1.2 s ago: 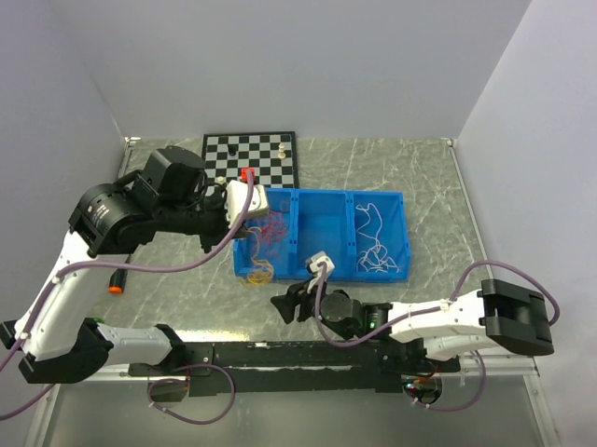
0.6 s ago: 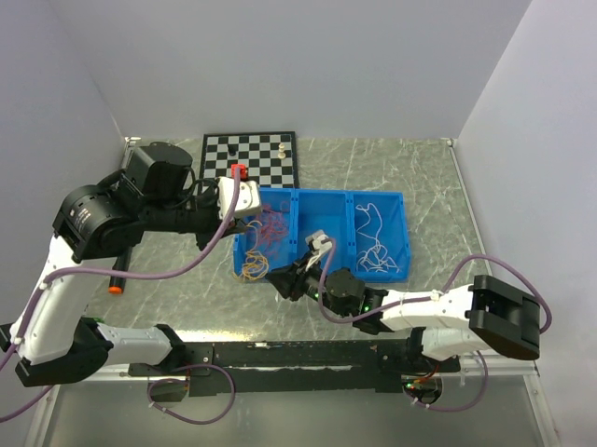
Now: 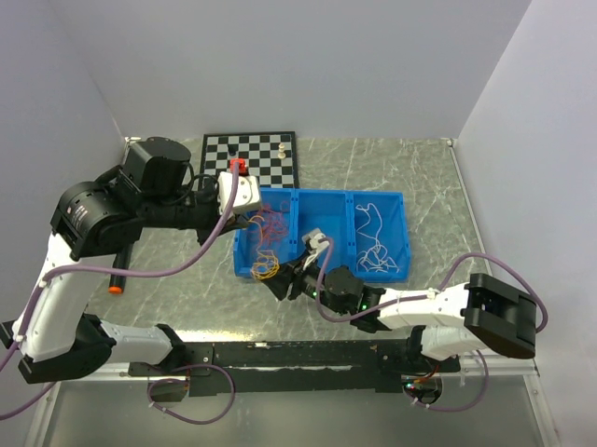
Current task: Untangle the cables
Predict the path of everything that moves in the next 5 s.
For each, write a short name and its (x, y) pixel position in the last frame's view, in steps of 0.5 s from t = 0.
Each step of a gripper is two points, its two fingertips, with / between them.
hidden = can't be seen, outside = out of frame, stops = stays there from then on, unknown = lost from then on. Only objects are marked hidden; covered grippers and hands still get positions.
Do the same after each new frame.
yellow cable: (262, 253) (263, 247) (237, 196) (192, 109) (206, 93) (217, 172) (252, 176) (286, 196) (323, 212) (325, 229) (326, 240)
yellow cable: (265, 266) (264, 258) (277, 268) (298, 285) (316, 298) (317, 233) (308, 240) (310, 239) stops
robot's left gripper: (251, 225)/(251, 225) (251, 221)/(251, 221) (239, 187)/(239, 187) (165, 85)/(165, 85) (154, 61)/(154, 61) (209, 128)/(209, 128) (216, 144)/(216, 144) (256, 153)/(256, 153) (315, 164)/(315, 164) (309, 169)/(329, 197) (282, 154)/(310, 179)
robot's right gripper: (260, 275)/(271, 267) (263, 266)/(263, 266) (283, 284)/(283, 284) (306, 307)/(306, 307) (319, 304)/(319, 304) (322, 240)/(322, 240) (320, 240)/(320, 240) (312, 232)/(340, 231) (360, 231)/(385, 238) (363, 237)/(391, 245) (353, 238)/(384, 244)

